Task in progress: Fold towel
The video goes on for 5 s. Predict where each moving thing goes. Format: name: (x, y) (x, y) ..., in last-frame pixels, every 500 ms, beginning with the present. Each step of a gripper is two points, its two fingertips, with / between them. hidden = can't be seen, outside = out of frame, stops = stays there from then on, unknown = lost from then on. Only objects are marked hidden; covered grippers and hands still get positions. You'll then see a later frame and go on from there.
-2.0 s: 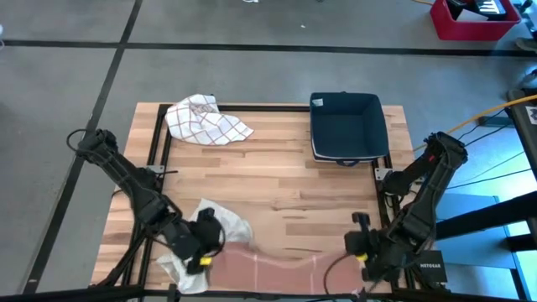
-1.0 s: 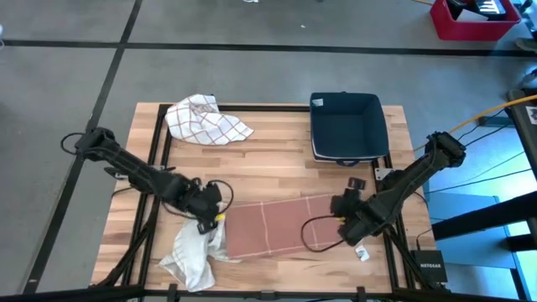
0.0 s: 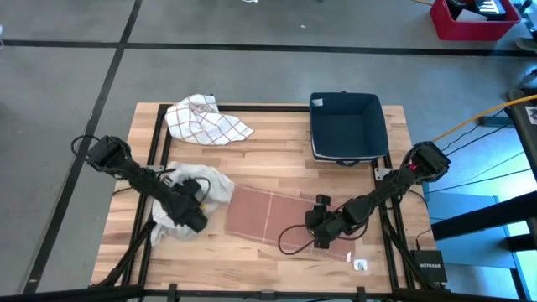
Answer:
pink towel: (289, 223) (294, 225) (291, 225) (286, 226) (281, 227) stops
robot's left gripper: (180, 188)/(186, 193) (185, 174)/(189, 180) (260, 209)/(261, 217) (239, 206)/(241, 213) (238, 220)/(240, 227) (228, 226)/(230, 233) (239, 229)/(240, 237) (273, 223)/(273, 231) stops
robot's right gripper: (310, 228)/(311, 218) (312, 229)/(312, 218) (308, 230)/(308, 219) (306, 230)/(307, 220) (312, 235)/(312, 223) (324, 231)/(325, 220) (323, 232)/(324, 221) (330, 239)/(332, 229) (336, 234)/(341, 227) (337, 233)/(346, 227) (329, 232)/(337, 227)

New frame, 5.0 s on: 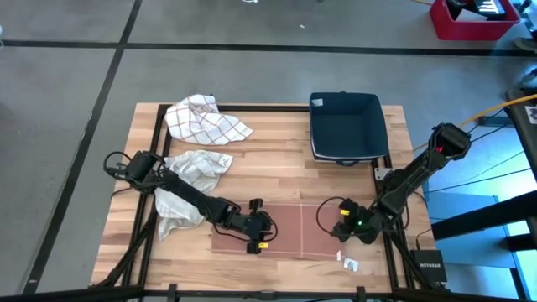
pink towel: (279, 230) (273, 230) (273, 228) (270, 227) (264, 225) (267, 224) (267, 224) (265, 224) (263, 223) (260, 223) (258, 225)
robot's left gripper: (272, 225)/(272, 233) (272, 225)/(272, 233) (277, 224)/(277, 231) (278, 221)/(279, 229) (270, 222)/(270, 230) (283, 218)/(284, 225) (263, 221)/(263, 228) (277, 217)/(277, 225) (246, 219)/(247, 227) (243, 219)/(244, 226) (237, 222)/(238, 229)
robot's right gripper: (329, 232)/(337, 227) (322, 228)/(326, 225) (323, 225)/(323, 225) (311, 225)/(311, 224) (302, 216)/(303, 216) (301, 216)/(302, 215) (298, 214)/(299, 213) (283, 216)/(284, 215) (275, 217)/(275, 216) (254, 221)/(255, 220) (251, 222)/(252, 220)

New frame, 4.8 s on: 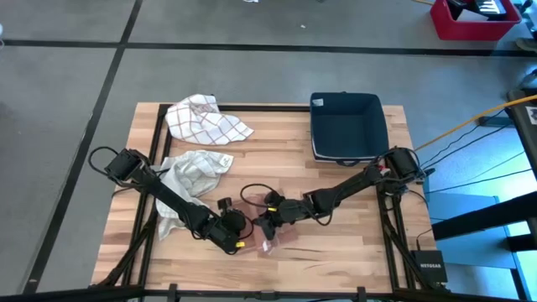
pink towel: (259, 224) (256, 226) (254, 226) (251, 225) (249, 225) (250, 224) (251, 223) (269, 221) (290, 218) (290, 217) (285, 207)
robot's left gripper: (243, 219)/(244, 226) (234, 224)/(235, 231) (240, 213)/(241, 221) (237, 211)/(239, 218) (232, 216)/(233, 223) (226, 226)/(228, 233) (235, 229)/(237, 236) (233, 219)/(235, 226) (234, 223)/(236, 230) (252, 218)/(253, 225) (245, 216)/(247, 223)
robot's right gripper: (252, 222)/(252, 221) (248, 220)/(252, 215) (259, 228)/(261, 219) (263, 239)/(262, 229) (263, 239)/(263, 229) (263, 239)/(262, 229) (271, 245)/(270, 234) (280, 240)/(279, 229) (298, 215)/(299, 204) (288, 232)/(289, 221) (287, 220)/(283, 212)

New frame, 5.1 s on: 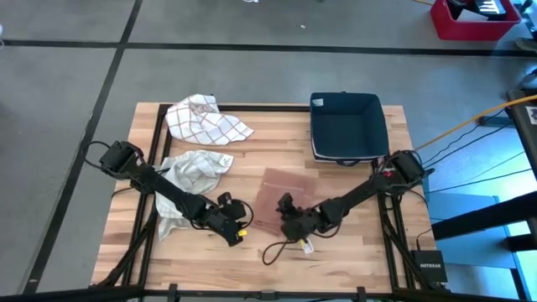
pink towel: (284, 204) (281, 202) (282, 181) (282, 155) (283, 140) stops
plain white towel: (190, 190) (190, 190) (190, 190) (190, 190) (190, 190) (190, 190) (190, 190) (190, 190) (190, 190) (200, 199) (225, 222)
robot's left gripper: (245, 216)/(246, 223) (241, 219)/(243, 225) (241, 217)/(243, 224) (240, 218)/(242, 225) (240, 217)/(242, 224) (238, 216)/(240, 223) (215, 182)/(220, 189) (215, 168)/(222, 177) (207, 170)/(212, 179) (223, 181)/(223, 181) (238, 203)/(238, 203)
robot's right gripper: (282, 217)/(277, 210) (279, 219)/(281, 208) (280, 197)/(282, 187) (282, 159)/(284, 150) (282, 154)/(285, 145) (289, 226)/(289, 215) (300, 253)/(300, 240) stops

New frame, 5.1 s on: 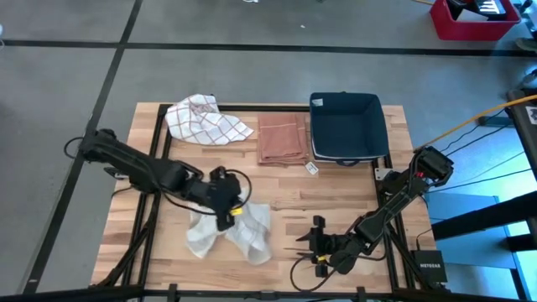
plain white towel: (230, 226) (237, 229) (238, 228) (238, 228) (238, 228) (238, 228) (239, 229) (256, 227) (267, 226) stops
robot's left gripper: (243, 201)/(244, 201) (261, 209)/(262, 209) (267, 207)/(268, 208) (268, 207)/(268, 208) (267, 210)/(267, 210) (267, 210)/(267, 210) (267, 210)/(267, 211) (268, 215)/(268, 216) (260, 218)/(261, 225) (263, 213)/(264, 220) (259, 217)/(262, 223)
robot's right gripper: (297, 254)/(297, 241) (289, 246)/(291, 230) (267, 238)/(271, 224) (267, 235)/(269, 223) (279, 221)/(284, 212) (269, 245)/(270, 232) (268, 230)/(270, 224) (306, 213)/(307, 213) (322, 220)/(322, 220) (318, 222)/(318, 222) (318, 222)/(318, 222)

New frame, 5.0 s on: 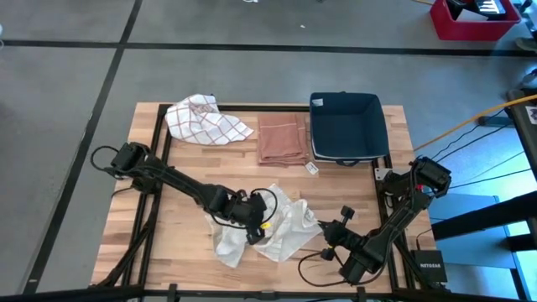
plain white towel: (266, 226) (266, 226) (270, 225) (283, 224) (292, 223) (290, 225) (290, 225) (290, 223) (283, 221) (285, 207) (278, 188)
robot's left gripper: (259, 217)/(262, 223) (260, 218)/(261, 220) (258, 218)/(258, 218) (217, 182)/(217, 182) (250, 223)/(251, 229) (261, 257)/(258, 266) (261, 257)/(258, 265) (258, 255)/(258, 255) (242, 241)/(242, 241) (216, 196)/(216, 197) (179, 137)/(179, 138)
robot's right gripper: (318, 222)/(318, 222) (317, 222)/(318, 222) (319, 217)/(319, 217) (340, 172)/(341, 172) (332, 185)/(333, 184) (327, 196)/(327, 195) (327, 195)/(327, 195) (327, 195)/(327, 195) (325, 192)/(325, 191) (339, 166)/(340, 165) (351, 149)/(352, 148)

